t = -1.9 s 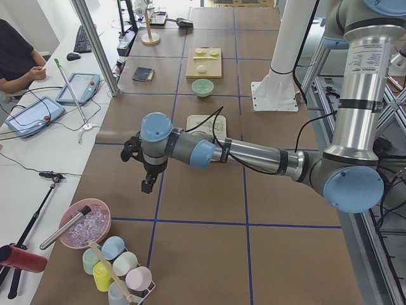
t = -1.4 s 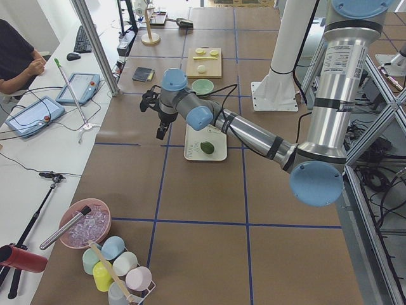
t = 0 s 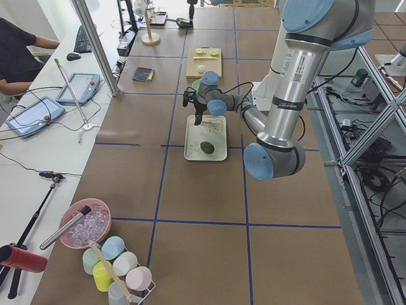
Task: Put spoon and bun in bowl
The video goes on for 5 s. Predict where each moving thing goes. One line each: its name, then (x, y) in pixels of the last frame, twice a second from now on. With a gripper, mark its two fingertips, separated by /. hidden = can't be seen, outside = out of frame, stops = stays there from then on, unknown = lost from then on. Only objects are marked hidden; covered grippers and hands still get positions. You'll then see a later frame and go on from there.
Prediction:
white spoon: (207, 123) (207, 123) (207, 123) (207, 122) (207, 121) (206, 115) (202, 97) (197, 80) (197, 78) (198, 81) (200, 84)
robot's left gripper: (196, 125)/(197, 115) (201, 125)/(202, 117) (204, 126)/(204, 119) (204, 126)/(205, 121) (205, 123)/(205, 121) (204, 118)/(204, 116) (196, 95)/(196, 93) (195, 82)/(195, 79) (196, 80)/(195, 77) (196, 80)/(195, 78) (199, 83)/(198, 81)
robot's right gripper: (191, 24)/(192, 20) (195, 33)/(195, 28) (196, 38)/(196, 33) (197, 41)/(198, 37) (199, 45)/(199, 39) (200, 48)/(200, 43) (200, 56)/(200, 50) (202, 69)/(202, 62) (203, 73)/(203, 66) (200, 70)/(200, 68) (199, 67)/(199, 66)

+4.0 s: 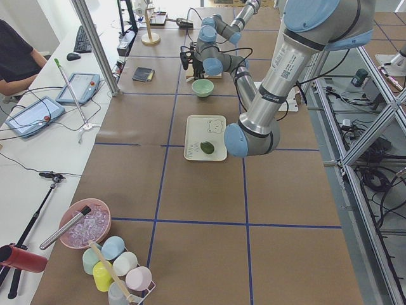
white spoon: (197, 78) (199, 81) (200, 84) (201, 87) (200, 89) stops
robot's left gripper: (196, 80)/(195, 77) (196, 80)/(195, 78) (199, 83)/(198, 81) (199, 85)/(199, 83) (198, 85)/(197, 83) (197, 88)/(195, 81) (194, 90)/(191, 77) (185, 94)/(184, 81) (175, 101)/(178, 88) (167, 109)/(171, 97) (162, 114)/(167, 102)
robot's right gripper: (203, 73)/(203, 66) (200, 70)/(200, 68) (199, 67)/(199, 66) (198, 66)/(198, 65) (197, 63)/(197, 63) (196, 61)/(196, 60) (195, 60)/(195, 59) (197, 66)/(197, 66) (198, 74)/(198, 73) (199, 77)/(199, 75) (200, 77)/(200, 71)

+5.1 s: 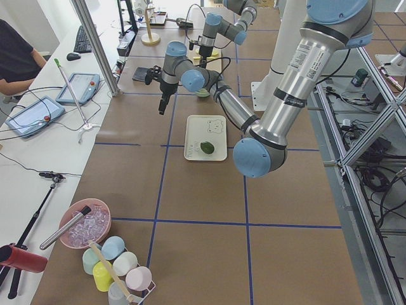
robot's left gripper: (162, 114)/(167, 102) (160, 118)/(166, 107) (156, 126)/(163, 114) (152, 140)/(160, 127) (150, 165)/(159, 149) (153, 191)/(162, 172) (163, 209)/(171, 187) (167, 217)/(174, 196) (171, 222)/(177, 200) (176, 235)/(181, 211) (176, 235)/(180, 211)
robot's right gripper: (200, 77)/(200, 71) (200, 77)/(200, 71) (200, 77)/(200, 71) (196, 70)/(196, 64) (192, 49)/(191, 42) (193, 21)/(191, 15) (200, 4)/outside (205, 1)/outside (206, 3)/outside (203, 3)/outside (202, 3)/outside

